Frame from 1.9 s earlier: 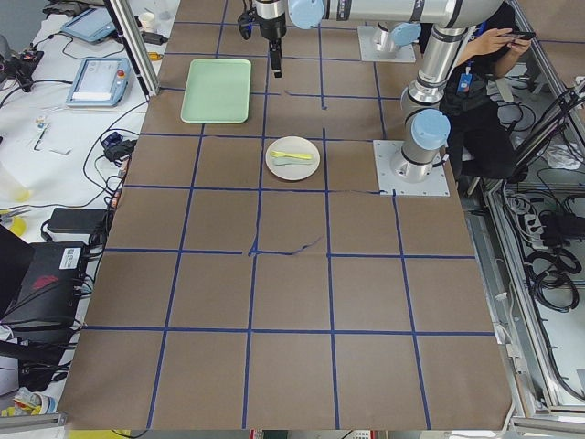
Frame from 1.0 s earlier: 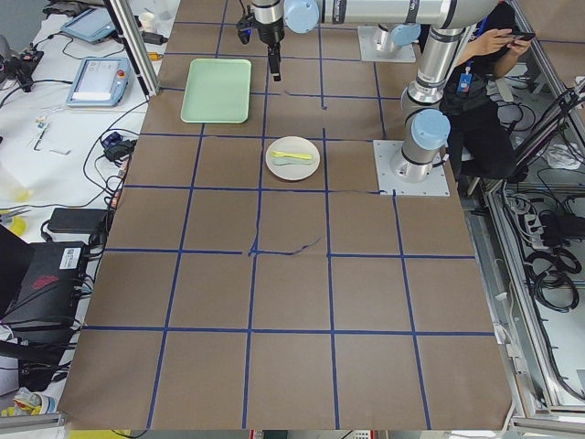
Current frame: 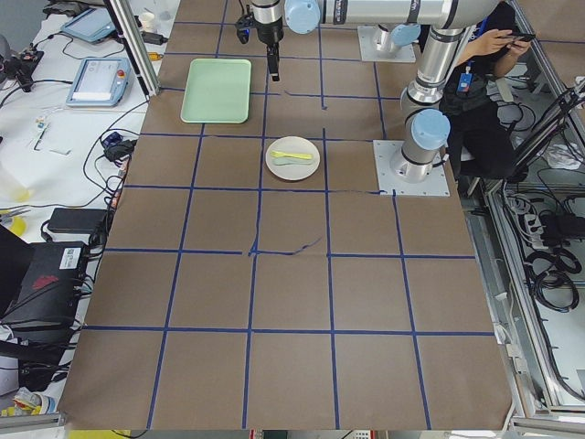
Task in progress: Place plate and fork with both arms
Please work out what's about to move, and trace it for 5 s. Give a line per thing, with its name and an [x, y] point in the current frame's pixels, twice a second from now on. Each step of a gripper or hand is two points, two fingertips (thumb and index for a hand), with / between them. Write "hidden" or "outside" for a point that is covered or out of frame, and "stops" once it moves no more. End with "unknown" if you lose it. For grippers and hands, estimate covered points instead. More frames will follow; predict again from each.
hand on the left: [511, 31]/[515, 39] [505, 15]/[509, 17] [501, 5]/[505, 2] stops
robot's left gripper: [276, 81]/[276, 64] [276, 81]/[275, 64] [275, 83]/[275, 65] [275, 83]/[275, 66] [277, 84]/[277, 67] [279, 86]/[279, 69] [281, 87]/[280, 70] [280, 87]/[280, 70] [276, 97]/[277, 79] [272, 148]/[275, 128] [279, 178]/[283, 158]

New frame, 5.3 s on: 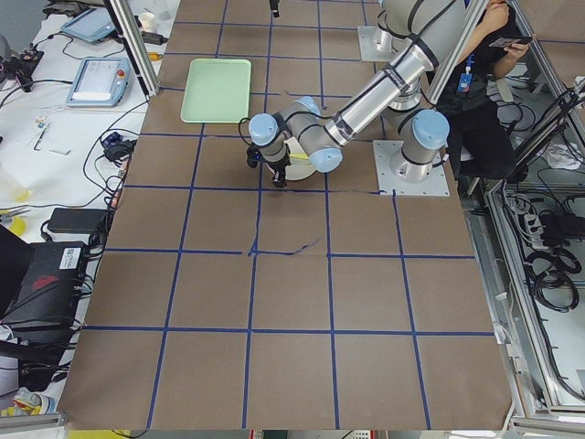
white round plate: [292, 158] [292, 159] [290, 157] [269, 136] [236, 104] [221, 90] [219, 87] stops
yellow plastic fork: [291, 155] [290, 155] [288, 154] [268, 132] hidden hidden hidden hidden hidden hidden hidden
pale green spoon: [292, 162] [291, 162] [289, 161] [269, 139] hidden hidden hidden hidden hidden hidden hidden
robot's left gripper: [285, 185]/[289, 166] [290, 186]/[292, 177] [285, 181]/[286, 180] [266, 160]/[267, 159] [233, 121]/[233, 120] [215, 103]/[215, 102] [218, 99]/[218, 98] [218, 102]/[219, 97] [217, 107]/[219, 88] [228, 112]/[231, 93] [232, 115]/[235, 96]
robot's right gripper: [276, 16]/[277, 2] [278, 18]/[278, 4] [278, 18]/[278, 4] [276, 18]/[277, 4] [276, 18]/[276, 4] [275, 18]/[275, 4] [274, 20]/[275, 6] [271, 20]/[271, 6] [243, 26]/[244, 13] [222, 49]/[224, 40] [218, 69]/[219, 63]

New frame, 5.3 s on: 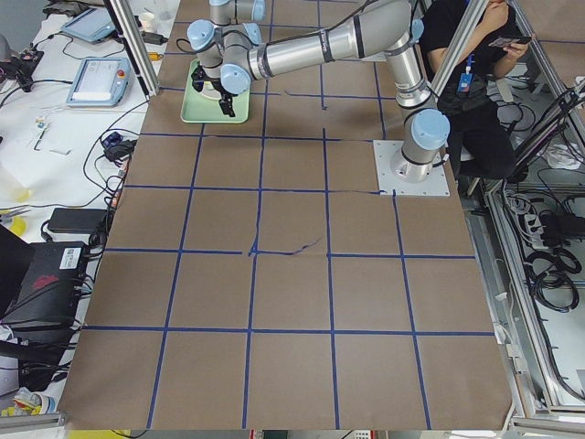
robot's left gripper: [233, 116]/[236, 97] [235, 117]/[237, 98] [235, 117]/[237, 97] [235, 116]/[237, 97] [234, 115]/[236, 96] [235, 115]/[237, 96] [237, 115]/[239, 96] [238, 115]/[240, 95] [242, 105]/[244, 86] [247, 94]/[247, 75] [251, 91]/[251, 72]
robot's right gripper: [219, 77]/[221, 70] [221, 82]/[223, 75] [222, 83]/[223, 77] [223, 80]/[223, 79] [219, 67]/[220, 66] [224, 56]/[224, 55] [226, 65]/[227, 64] [225, 64]/[226, 59] [235, 41]/[236, 29] [258, 12]/outside [271, 10]/outside

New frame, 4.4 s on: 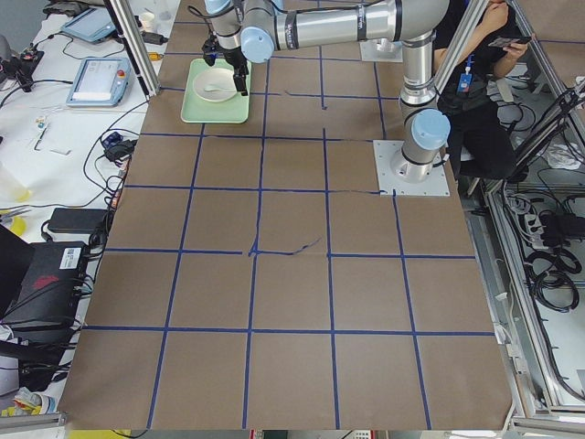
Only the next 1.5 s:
robot's left gripper: [245, 96]/[246, 76] [250, 91]/[250, 73] [253, 92]/[252, 73] [259, 90]/[258, 72]
robot's right gripper: [252, 18]/[252, 5] [269, 10]/outside stops

